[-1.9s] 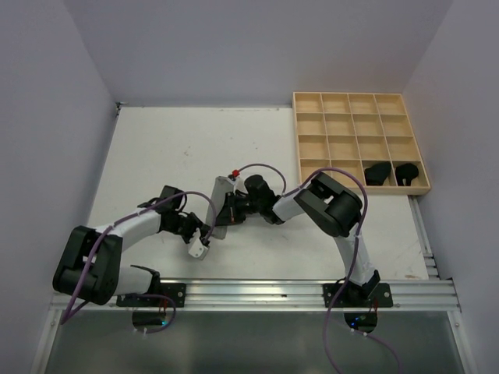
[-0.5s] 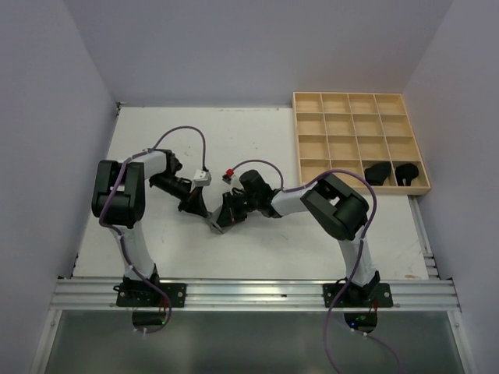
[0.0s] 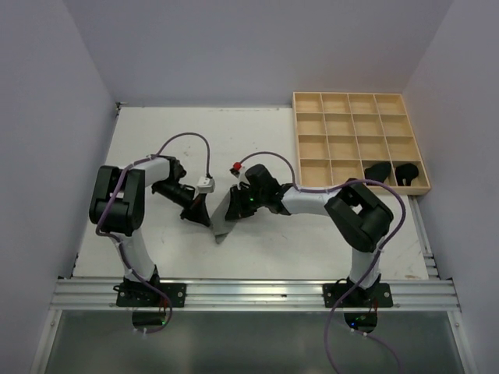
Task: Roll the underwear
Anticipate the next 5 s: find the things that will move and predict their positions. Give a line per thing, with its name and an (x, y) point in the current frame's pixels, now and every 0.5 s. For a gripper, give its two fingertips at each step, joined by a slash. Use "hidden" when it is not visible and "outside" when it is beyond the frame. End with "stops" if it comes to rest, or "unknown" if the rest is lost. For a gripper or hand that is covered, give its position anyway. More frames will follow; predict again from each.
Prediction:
grey underwear: (225, 214) (224, 216) (225, 214) (228, 212) (230, 210) (230, 209) (230, 208) (230, 206) (228, 204) (221, 202) (216, 202)
robot's left gripper: (211, 224)/(211, 224) (211, 226)/(211, 226) (212, 226)/(212, 226) (217, 221)/(217, 221) (222, 222)/(222, 222) (225, 221)/(225, 221) (225, 220)/(225, 220) (225, 220)/(225, 220) (222, 218)/(222, 218) (216, 218)/(218, 219) (196, 201)/(200, 207)
robot's right gripper: (226, 218)/(227, 217) (230, 221)/(231, 220) (224, 237)/(225, 237) (226, 237)/(227, 236) (237, 229)/(242, 226) (231, 235)/(235, 231) (224, 229)/(230, 221) (221, 231)/(234, 211) (227, 230)/(231, 224) (231, 224)/(231, 223) (219, 221)/(219, 221)

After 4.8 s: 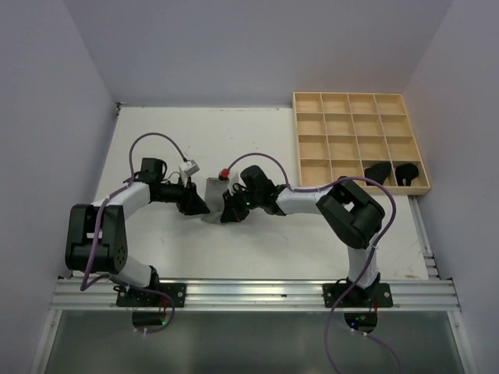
grey underwear: (217, 201) (216, 203) (214, 206) (214, 207) (219, 205) (222, 208) stops
robot's left gripper: (206, 205)/(209, 210) (189, 208)/(191, 221) (201, 224)/(197, 238) (207, 221)/(204, 229) (207, 220)/(207, 220) (212, 225)/(212, 225) (216, 231)/(216, 231) (216, 231)/(216, 231) (195, 178)/(198, 190) (157, 123)/(169, 147) (208, 203)/(203, 224)
robot's right gripper: (221, 220)/(222, 220) (215, 226)/(215, 226) (215, 228)/(215, 228) (213, 230)/(213, 230) (219, 219)/(225, 218) (236, 211)/(243, 205) (219, 237)/(223, 224) (218, 232)/(219, 231) (218, 232)/(218, 231) (217, 229)/(217, 229) (219, 228)/(219, 228)

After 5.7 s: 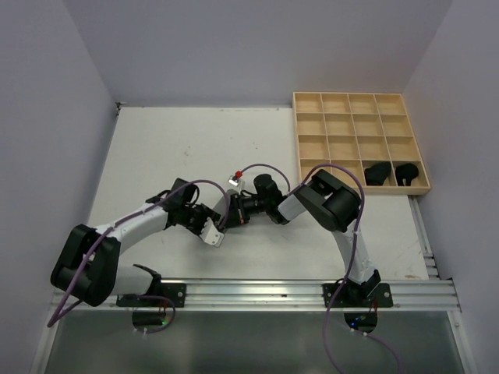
grey underwear: (225, 209) (225, 209) (228, 209) (234, 216) (231, 224) (226, 231) (223, 229) (222, 219) stops
robot's left gripper: (217, 217)/(212, 228) (217, 221)/(213, 227) (218, 231)/(218, 231) (230, 232)/(230, 232) (229, 243)/(229, 244) (228, 247)/(228, 247) (223, 237)/(223, 239) (193, 201)/(195, 214) (211, 223)/(208, 239) (216, 231)/(215, 234) (218, 232)/(218, 232)
robot's right gripper: (219, 227)/(219, 227) (219, 227)/(219, 227) (228, 205)/(232, 203) (261, 189)/(275, 176) (250, 236)/(255, 221) (228, 252)/(229, 237) (225, 245)/(225, 245) (222, 235)/(222, 235) (217, 235)/(217, 235) (216, 234)/(216, 234) (227, 205)/(233, 199)

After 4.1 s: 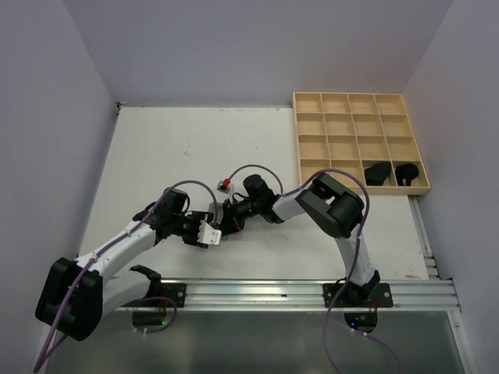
grey underwear: (218, 217) (219, 217) (221, 217) (220, 218) (213, 224) (209, 227) (207, 229) (203, 223) stops
robot's left gripper: (212, 223)/(210, 238) (217, 231)/(217, 231) (218, 232)/(218, 232) (219, 229)/(219, 230) (215, 236)/(215, 237) (213, 237)/(213, 238) (190, 187)/(190, 195) (185, 216)/(185, 232) (201, 223)/(197, 240) (202, 229)/(202, 230) (204, 226)/(204, 226)
robot's right gripper: (216, 235)/(216, 235) (218, 233)/(219, 231) (232, 196)/(238, 189) (241, 224)/(247, 214) (221, 244)/(222, 229) (217, 238)/(217, 237) (214, 240)/(214, 239) (208, 236)/(208, 236) (207, 236)/(207, 236) (207, 232)/(210, 233) (220, 213)/(230, 209)

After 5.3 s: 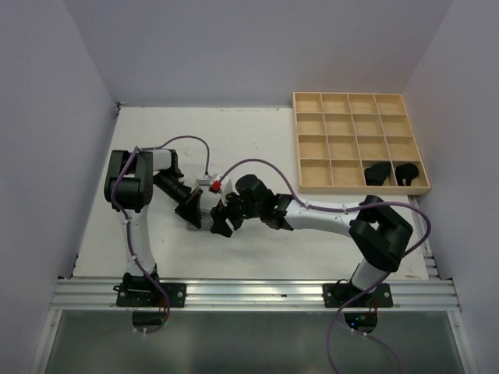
grey underwear: (201, 221) (199, 225) (197, 227) (197, 227) (199, 222) (201, 222) (202, 222) (202, 223) (205, 229) (204, 237) (202, 240)
robot's left gripper: (201, 226)/(201, 226) (198, 228)/(198, 228) (197, 228)/(196, 229) (194, 214)/(193, 221) (172, 210)/(174, 227) (193, 216)/(191, 231) (199, 223)/(196, 232) (201, 222)/(199, 227) (205, 225)/(204, 228) (206, 241)/(205, 242) (206, 241)/(205, 242)
robot's right gripper: (211, 229)/(219, 215) (204, 241)/(207, 221) (200, 238)/(201, 222) (200, 232)/(200, 231) (205, 226)/(205, 226) (204, 228)/(204, 228) (204, 229)/(204, 229) (210, 224)/(215, 222) (237, 204)/(247, 194) (217, 250)/(221, 234) (208, 251)/(211, 233)

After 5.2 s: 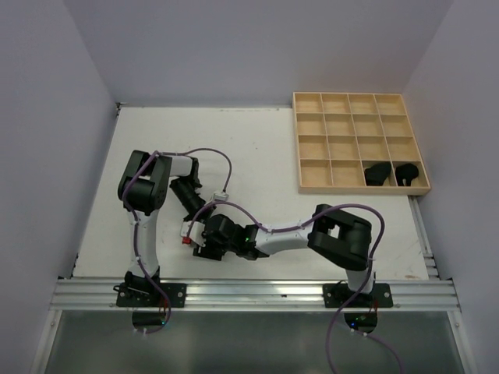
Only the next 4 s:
grey underwear: (202, 240) (202, 238) (242, 213) (280, 169) hidden (351, 176) (348, 175) hidden hidden
robot's left gripper: (206, 241)/(205, 242) (203, 230)/(201, 234) (182, 142)/(187, 168) (194, 122)/(209, 141) (198, 132)/(213, 150) (197, 137)/(213, 154) (196, 140)/(212, 157) (194, 144)/(210, 161) (184, 154)/(203, 167)
robot's right gripper: (205, 250)/(208, 234) (206, 241)/(206, 240) (237, 220)/(238, 218) (333, 158)/(335, 158) (364, 175)/(366, 176) (351, 177)/(352, 178) (339, 176)/(345, 178) (335, 160)/(355, 168) (285, 150)/(312, 150)

